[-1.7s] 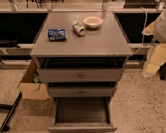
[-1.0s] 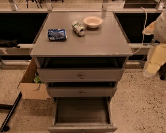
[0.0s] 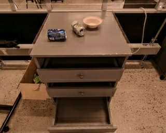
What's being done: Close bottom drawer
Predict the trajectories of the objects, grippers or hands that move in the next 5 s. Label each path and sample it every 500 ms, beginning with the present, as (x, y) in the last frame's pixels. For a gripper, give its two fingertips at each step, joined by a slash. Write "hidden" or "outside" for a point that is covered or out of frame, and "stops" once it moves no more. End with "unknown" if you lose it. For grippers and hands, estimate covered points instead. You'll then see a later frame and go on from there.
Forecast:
robot gripper with yellow fingers: outside outside outside outside outside outside (155, 132)/(148, 123) (142, 132)/(135, 117) (139, 132)/(131, 116) (127, 132)/(120, 114) (105, 132)/(100, 113)

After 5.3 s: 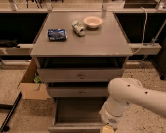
robot gripper with yellow fingers: (105, 132)/(100, 113) (101, 132)/(96, 115) outside outside outside (100, 132)/(100, 121) (100, 132)/(100, 121) (100, 132)/(97, 128) outside outside outside

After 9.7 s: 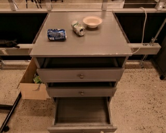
robot gripper with yellow fingers: (77, 132)/(102, 132) (70, 131)/(97, 125) (70, 129)/(95, 124) (76, 127)/(97, 127) (89, 127)/(105, 130) (97, 129)/(110, 132) (91, 124)/(105, 131) (84, 118)/(99, 128) (83, 119)/(98, 128) (84, 112)/(98, 123) (83, 109)/(96, 122)

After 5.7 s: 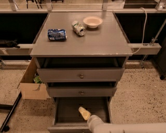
robot gripper with yellow fingers: (80, 108)/(92, 123) (80, 108)/(91, 123) (75, 109)/(88, 125) (78, 111)/(92, 127) (80, 113)/(97, 129) (83, 116)/(101, 132) (85, 121)/(103, 132) (89, 125)/(106, 132) (94, 129)/(110, 132) (97, 129)/(112, 132) (97, 130)/(111, 132)

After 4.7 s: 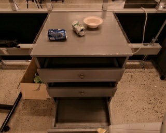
robot gripper with yellow fingers: (98, 129)/(112, 132) (95, 129)/(110, 132) (94, 129)/(108, 132) (95, 130)/(109, 132) (99, 129)/(112, 132) (102, 130)/(114, 132) (102, 132)/(114, 132) outside outside outside outside

